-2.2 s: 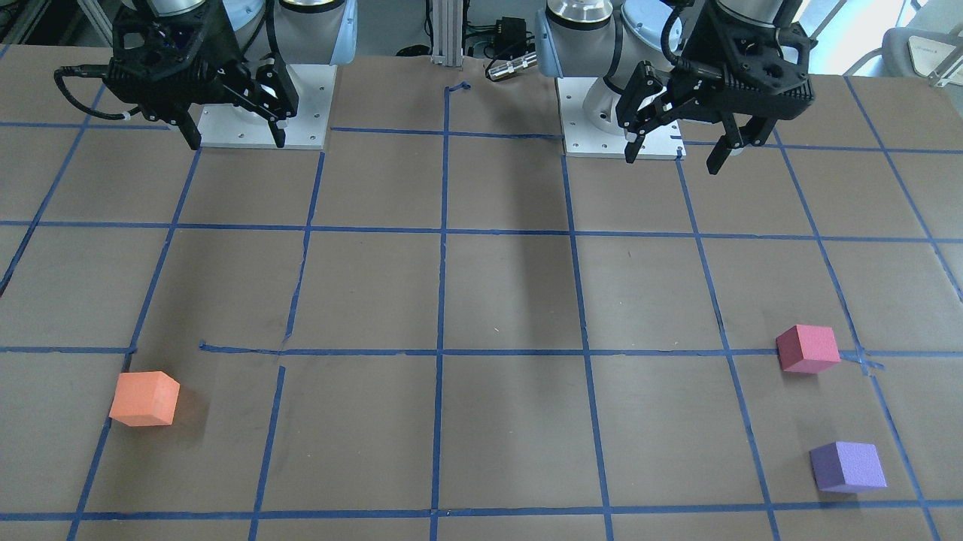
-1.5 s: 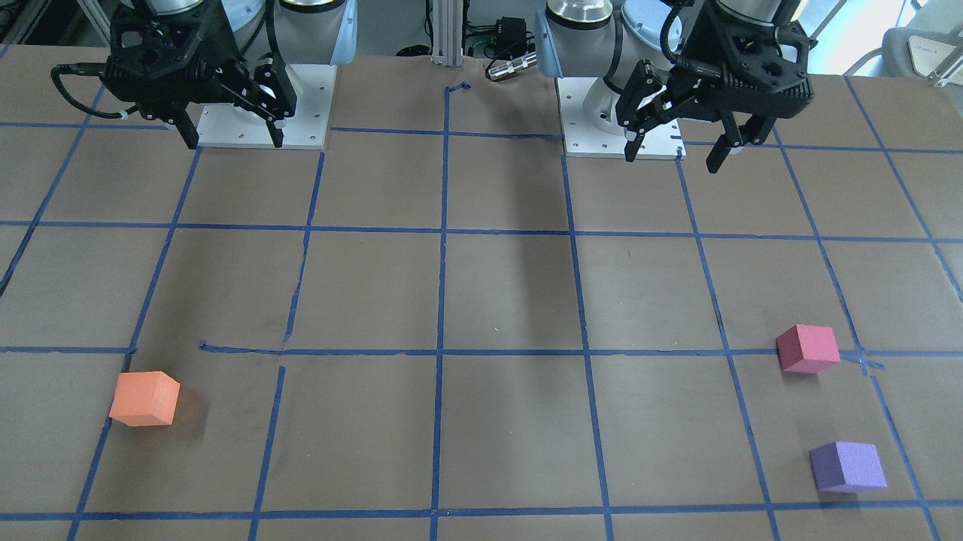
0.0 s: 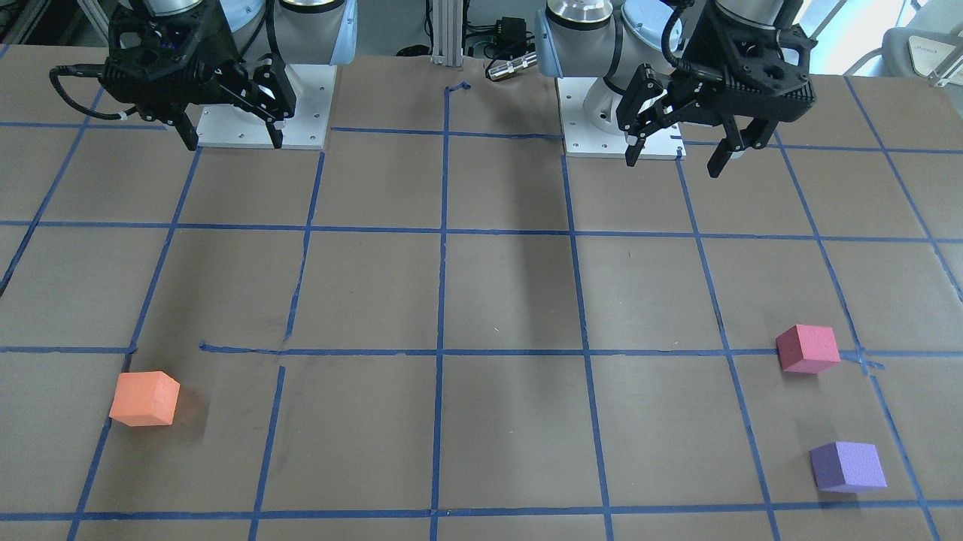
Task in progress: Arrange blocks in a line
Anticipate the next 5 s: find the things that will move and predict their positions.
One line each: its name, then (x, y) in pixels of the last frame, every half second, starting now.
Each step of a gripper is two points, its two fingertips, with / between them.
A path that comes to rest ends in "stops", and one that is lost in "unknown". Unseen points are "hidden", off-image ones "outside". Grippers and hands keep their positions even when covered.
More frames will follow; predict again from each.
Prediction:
orange block: (144, 398) (144, 398) (144, 398) (144, 398) (144, 398) (144, 398) (144, 398) (144, 398) (144, 398) (144, 398) (222, 395)
robot's left gripper: (707, 173)/(632, 163) (711, 182)/(635, 173) (708, 184)/(632, 175) (707, 185)/(632, 176) (708, 182)/(632, 173) (707, 183)/(632, 177) stops
robot's right gripper: (274, 144)/(196, 147) (266, 151)/(187, 153) (218, 164)/(136, 169) (153, 219)/(71, 220) (142, 288)/(63, 291) (145, 350)/(69, 359) (155, 377)/(85, 385) (158, 393)/(92, 400) (169, 397)/(106, 404) (167, 397)/(120, 403) (162, 392)/(123, 395)

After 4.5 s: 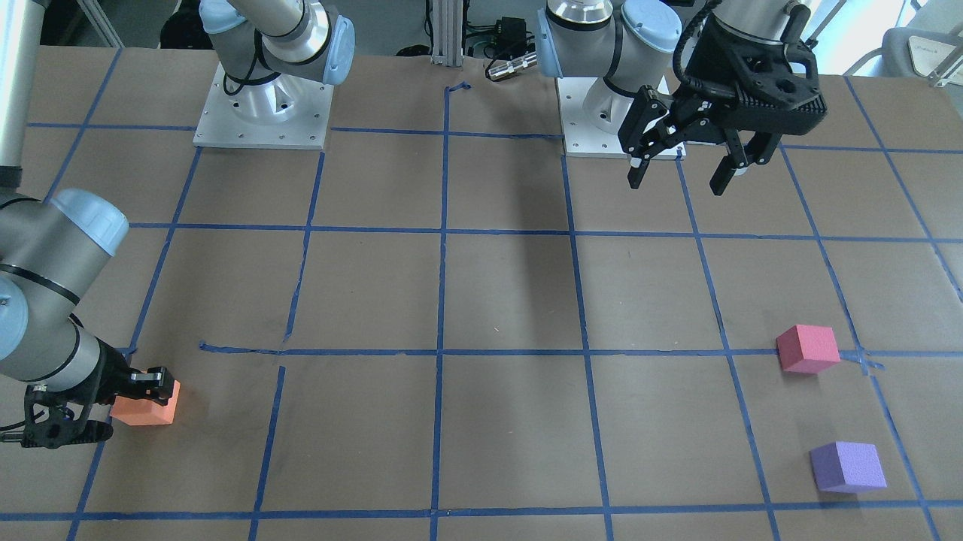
orange block: (144, 398) (229, 395) (314, 392) (392, 390) (450, 395) (462, 395) (468, 395) stops
robot's left gripper: (709, 191)/(634, 185) (711, 188)/(636, 182) (711, 190)/(635, 184) (709, 191)/(634, 185) (710, 189)/(635, 183) (708, 189)/(634, 184) (708, 188)/(634, 183) (710, 190)/(635, 185) (731, 199)/(654, 194) (672, 271)/(597, 267) (564, 378)/(497, 376)
robot's right gripper: (165, 397)/(122, 402) (164, 391)/(125, 394) (284, 382)/(245, 380) (411, 375)/(374, 373) (466, 383)/(432, 383) (479, 384)/(446, 387) (484, 382)/(452, 385) (496, 377)/(440, 382) (451, 346)/(384, 350) (344, 274)/(270, 278) (290, 238)/(214, 238)

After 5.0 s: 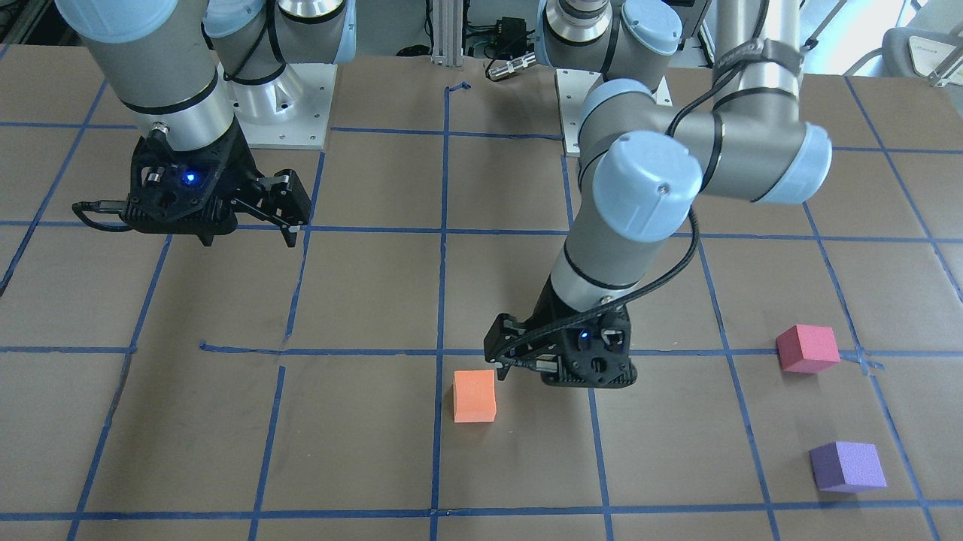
orange block: (474, 395) (474, 395) (477, 396) (524, 400) (578, 404) (675, 406) (772, 407) (856, 409) (840, 408) (827, 407) (824, 406)
robot's left gripper: (572, 373)/(505, 370) (512, 413)/(452, 411) (501, 413)/(446, 412) (500, 420)/(465, 418) (606, 425)/(580, 425) (786, 422)/(759, 420) (890, 424)/(864, 421) (879, 429)/(855, 427) (857, 426)/(834, 425) (844, 429)/(822, 425) (839, 432)/(817, 428)
robot's right gripper: (291, 238)/(215, 239) (286, 214)/(210, 215) (282, 199)/(205, 200) (279, 191)/(201, 195) stops

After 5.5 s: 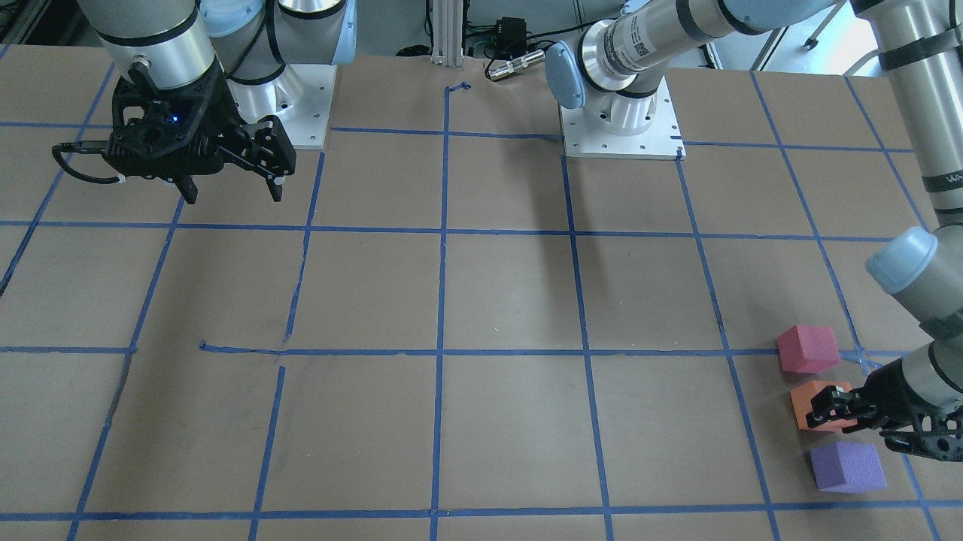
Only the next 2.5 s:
robot's left gripper: (834, 430)/(809, 425) (853, 397)/(801, 388) (856, 253)/(800, 245) (745, 165)/(679, 165) (655, 174)/(582, 168) (664, 175)/(589, 170)

